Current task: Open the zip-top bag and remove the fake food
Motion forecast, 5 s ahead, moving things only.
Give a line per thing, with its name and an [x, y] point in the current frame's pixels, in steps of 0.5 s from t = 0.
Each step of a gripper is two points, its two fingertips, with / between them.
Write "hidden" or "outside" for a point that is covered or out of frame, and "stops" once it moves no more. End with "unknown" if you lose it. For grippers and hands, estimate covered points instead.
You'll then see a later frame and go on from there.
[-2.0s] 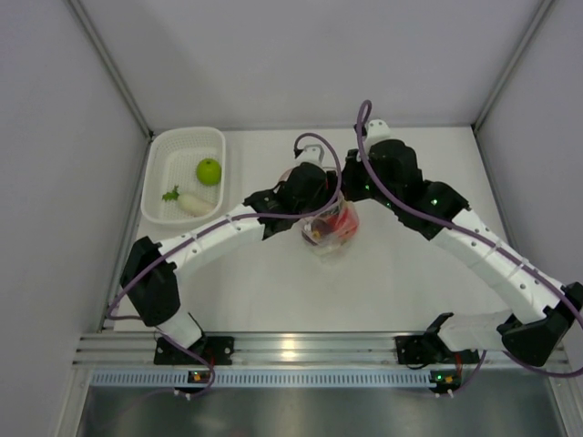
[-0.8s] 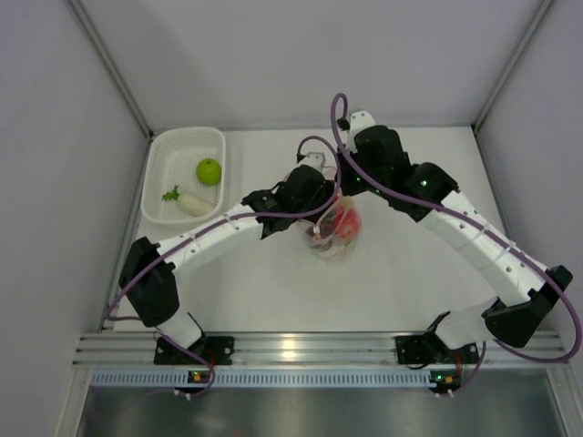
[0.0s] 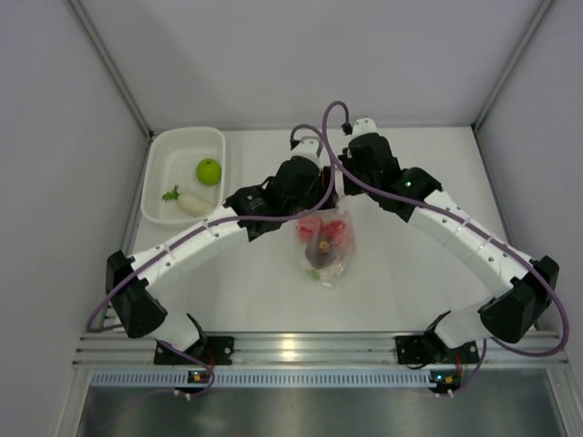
clear zip-top bag: [325, 233] [327, 231] [337, 220] [346, 209] [357, 204] [357, 206] [350, 207] [350, 206] [354, 208] [357, 210] [359, 212]
red-orange mango: [324, 178] [320, 149] [254, 159] [187, 169] [182, 180] [181, 187] stops
red apple: [310, 228] [313, 225] [323, 215] [333, 206] [352, 201] [348, 205] [341, 205] [343, 205] [349, 207] [352, 209] [354, 210]
dark purple fruit: [321, 253] [322, 252] [332, 246] [342, 239] [357, 230] [357, 234] [349, 235] stops
red tomato: [337, 231] [341, 231] [350, 224] [359, 217] [379, 212] [376, 213] [369, 214] stops
yellow lemon: hidden hidden hidden [348, 206] [365, 197] [362, 199] [355, 200] [355, 199] hidden hidden hidden
pale cabbage with green tip: [326, 269] [325, 269] [337, 260] [350, 251] [369, 242] [370, 242] [363, 245] stops
robot's left gripper: [314, 196]/[336, 198] [315, 163]/[339, 162] [220, 143]/[242, 134] [174, 170]/[190, 158] [173, 183]/[193, 167] [175, 174]/[197, 156] [232, 160]/[259, 151] [302, 179]/[325, 181] [355, 192]/[360, 194] [365, 210]/[365, 210] [358, 233]/[358, 233]
robot's right gripper: [346, 177]/[346, 177] [353, 171]/[354, 171] [361, 168]/[362, 168] [372, 162]/[373, 162] [381, 159]/[382, 159] [375, 161]/[375, 161] [367, 162]/[367, 162] [362, 163]/[362, 163] [360, 165]/[360, 165] [363, 169]/[364, 169] [368, 171]/[368, 171]

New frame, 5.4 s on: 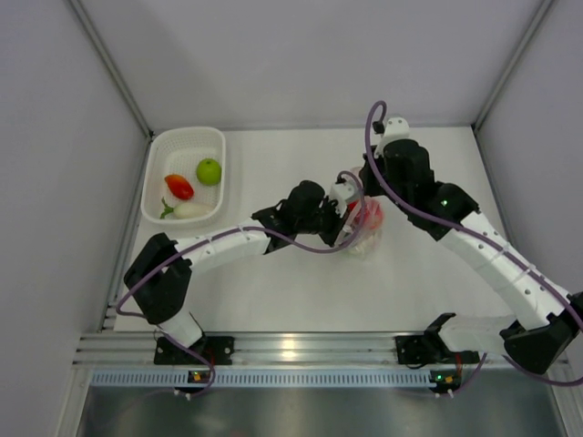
clear zip-top bag: [361, 213] [355, 212] [357, 209] [358, 209] [352, 207] [351, 207] [350, 206] [349, 206] [349, 206] [349, 206] [344, 212]
red apple: [355, 211] [355, 211] [357, 207] [358, 203] [353, 201] [353, 199] [353, 198] [353, 198] hidden hidden hidden
dark purple fruit: [347, 233] [344, 234] hidden hidden [335, 221] [335, 220] [333, 219] [333, 219] [335, 219] [336, 219] [330, 228]
pale cabbage with green tip: [363, 243] [360, 240] [360, 237] [360, 237] [359, 235] [359, 235] [359, 235] [358, 235] [358, 235] [359, 236] [349, 247]
robot's left gripper: [353, 235]/[353, 235] [339, 227]/[344, 231] [332, 220]/[347, 231] [326, 214]/[344, 225] [327, 196]/[349, 201] [334, 199]/[353, 202] [332, 200]/[349, 202] [332, 200]/[350, 202] [332, 199]/[349, 201] [331, 197]/[352, 198] [313, 194]/[339, 194]
robot's right gripper: [361, 172]/[362, 172] [353, 170]/[353, 170] [354, 170]/[354, 170] [353, 167]/[353, 166] [350, 177]/[350, 177] [360, 180]/[362, 180] [359, 181]/[365, 180] [362, 181]/[371, 179] [357, 179]/[360, 179] [354, 178]/[354, 178] [340, 182]/[341, 182]

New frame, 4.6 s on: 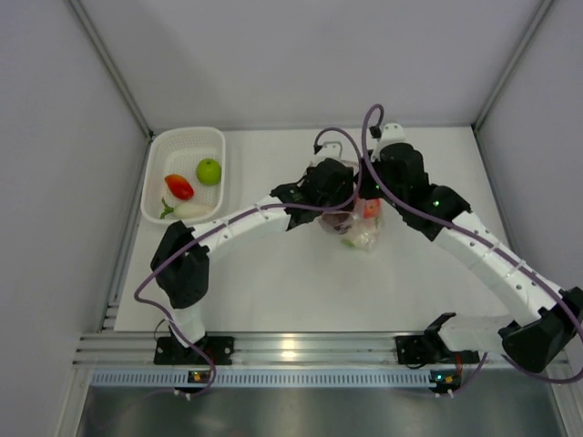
clear zip-top bag: [350, 206] [342, 213] [340, 219] [347, 223] [353, 226] [355, 228] [351, 228] [348, 226] stops
red apple: hidden hidden hidden hidden hidden hidden hidden [352, 231] [348, 229] [347, 224] [348, 217]
dark purple fruit: [337, 219] [328, 231] [325, 239] [332, 241] [337, 243] [339, 244] [335, 247] [337, 249] [338, 250] [343, 250] [344, 249]
red tomato: [368, 207] [359, 221] [355, 232] [358, 237] [361, 241] [362, 242] [357, 243] [335, 240] [326, 239] stops
pale cabbage with green tip: [360, 236] [347, 249] [340, 259] [344, 261] [348, 263] [350, 265] [346, 267] [350, 264] [354, 262] [362, 258] [363, 253]
robot's left gripper: [330, 196]/[352, 197] [313, 195]/[339, 196] [331, 210]/[356, 215] [344, 219]/[370, 225] [351, 226]/[380, 235] [355, 227]/[380, 234] [349, 228]/[374, 235] [340, 220]/[366, 225] [333, 218]/[360, 223] [330, 214]/[357, 219] [337, 217]/[362, 227]
robot's right gripper: [354, 178]/[354, 178] [340, 184]/[340, 183] [360, 189]/[360, 188] [371, 196]/[372, 196] [378, 200]/[379, 200] [383, 200]/[383, 200] [382, 199]/[383, 199] [382, 183]/[382, 183] [374, 175]/[374, 175] [368, 170]/[368, 170] [357, 172]/[357, 172]

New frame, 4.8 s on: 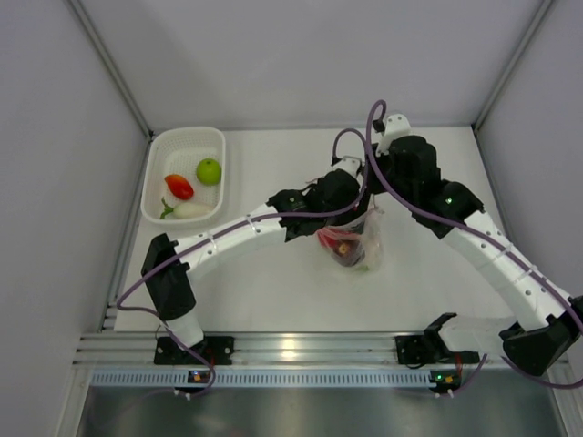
red apple: [348, 222] [349, 211] [351, 200] [333, 180] [296, 161] hidden hidden [183, 163] [185, 162] [188, 159] [190, 159]
red tomato: [330, 239] [323, 237] [324, 230] [322, 227] [325, 222] [335, 217] [338, 220] [342, 223] [342, 224] [340, 223] [338, 224]
pale cabbage with green tip: [367, 256] [359, 250] [357, 251] [356, 249] [358, 249] [364, 247] [368, 243] [372, 240] [373, 241] [373, 244] [370, 246]
robot's left gripper: [338, 215]/[364, 223] [333, 205]/[358, 219] [333, 194]/[359, 205] [319, 175]/[349, 185] [248, 157]/[278, 152] [174, 162]/[197, 147] [156, 176]/[174, 159] [166, 165]/[183, 150] [169, 161]/[190, 143] [234, 153]/[262, 140] [294, 184]/[322, 186]
robot's right gripper: [361, 170]/[362, 170] [351, 178]/[351, 178] [355, 178]/[355, 178] [363, 176]/[364, 176] [370, 173]/[370, 173] [377, 174]/[378, 174] [382, 179]/[382, 179] [380, 185]/[380, 185] [370, 187]/[371, 187] [362, 179]/[363, 179] [354, 178]/[355, 178]

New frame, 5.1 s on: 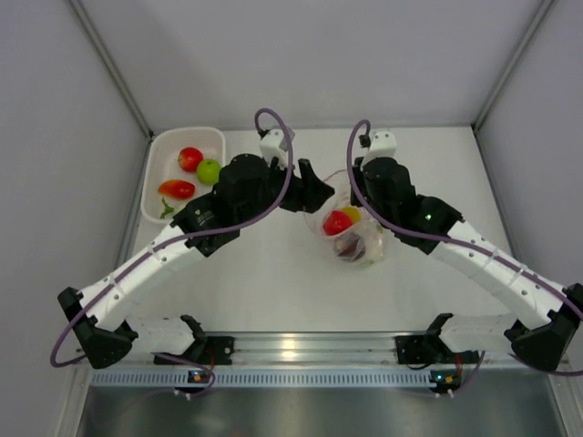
clear zip-top bag: [345, 218] [341, 216] [354, 224] stops
dark purple fruit: [349, 247] [336, 245] [353, 248] [350, 252] [350, 252] hidden hidden hidden hidden hidden hidden
red tomato: [337, 224] [323, 228] [341, 227] [341, 236] hidden hidden hidden hidden hidden hidden hidden
yellow lemon: [350, 216] [335, 223] [348, 217] hidden [352, 222] hidden hidden hidden hidden [364, 225] [362, 227]
pale cabbage with green tip: [370, 246] [355, 242] [373, 245] [369, 248] stops
robot's left gripper: [310, 185]/[332, 190] [349, 209]/[349, 209] [349, 244]/[349, 244] [343, 245]/[344, 247] [343, 235]/[356, 250] [345, 233]/[363, 253] [338, 235]/[357, 254] [336, 234]/[359, 251] [335, 235]/[360, 251] [338, 241]/[357, 253] [336, 240]/[357, 252]
robot's right gripper: [351, 179]/[352, 179] [353, 176]/[353, 176] [356, 182]/[357, 182] [351, 192]/[351, 192] [363, 194]/[364, 194] [377, 196]/[377, 196] [377, 200]/[378, 200] [374, 196]/[374, 196] [374, 196]/[374, 196] stops

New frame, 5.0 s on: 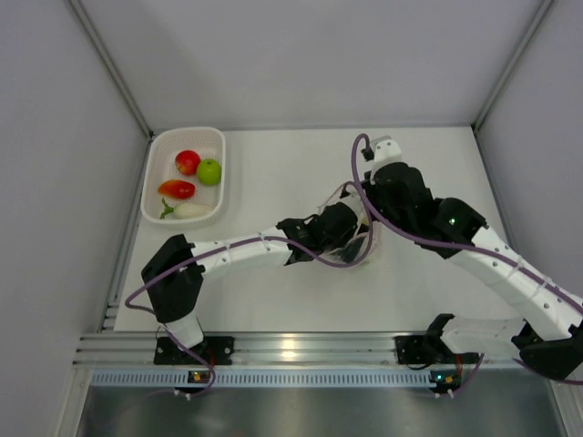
dark purple fruit: hidden hidden hidden hidden hidden hidden [322, 187] [293, 174] hidden hidden [204, 193]
yellow lemon: [362, 228] hidden hidden [346, 218] hidden [343, 223] stops
pale cabbage with green tip: [367, 252] [361, 256] [360, 255] [359, 254] [357, 254] [355, 253] stops
robot's left gripper: [336, 240]/[357, 252] [330, 235]/[353, 246] [329, 221]/[354, 230] [333, 227]/[355, 239] [333, 213]/[355, 226] [323, 198]/[348, 208] [310, 185]/[335, 194] [250, 165]/[278, 162] [180, 170]/[202, 158] [181, 193]/[201, 180] [179, 198]/[205, 180]
robot's right gripper: [370, 195]/[370, 195] [358, 185]/[359, 185] [360, 176]/[360, 176] [361, 185]/[361, 185] [350, 191]/[350, 191] [353, 197]/[353, 197] [357, 194]/[357, 194] [359, 193]/[360, 193] [364, 191]/[364, 191] stops

